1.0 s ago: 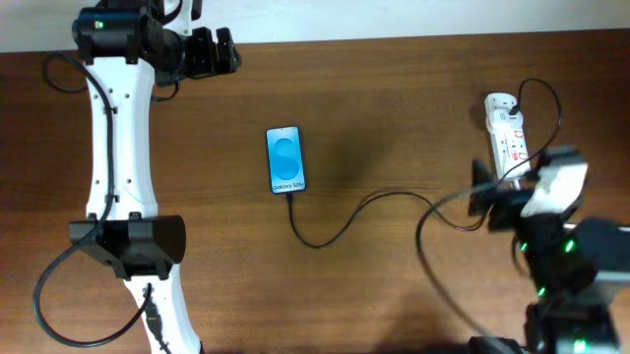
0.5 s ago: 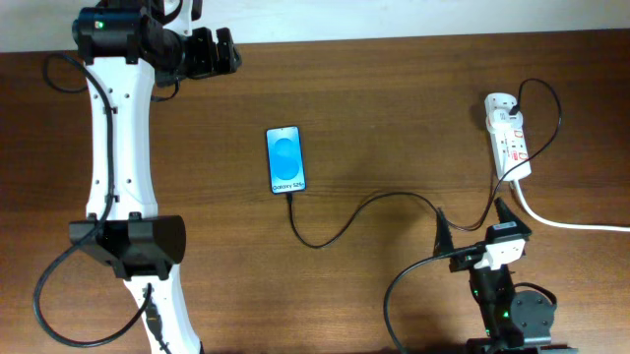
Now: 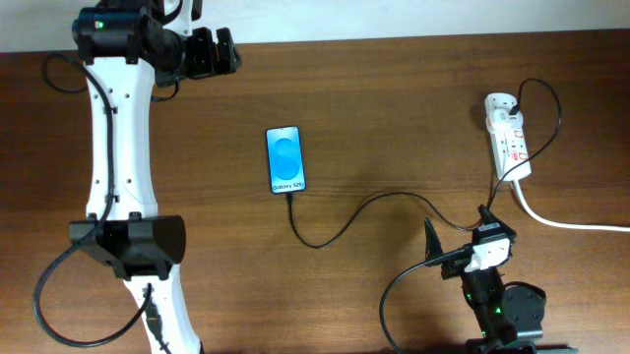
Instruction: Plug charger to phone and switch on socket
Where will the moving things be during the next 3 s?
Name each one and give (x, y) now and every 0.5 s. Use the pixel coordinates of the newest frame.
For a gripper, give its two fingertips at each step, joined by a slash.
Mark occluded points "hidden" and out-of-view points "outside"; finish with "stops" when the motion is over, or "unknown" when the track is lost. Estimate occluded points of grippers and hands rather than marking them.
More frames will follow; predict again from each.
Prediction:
robot's left gripper: (193, 73)/(239, 61) (193, 81)/(239, 69) (172, 95)/(226, 98) (182, 194)/(235, 205) (183, 212)/(236, 223) (183, 220)/(235, 230) (183, 220)/(235, 230)

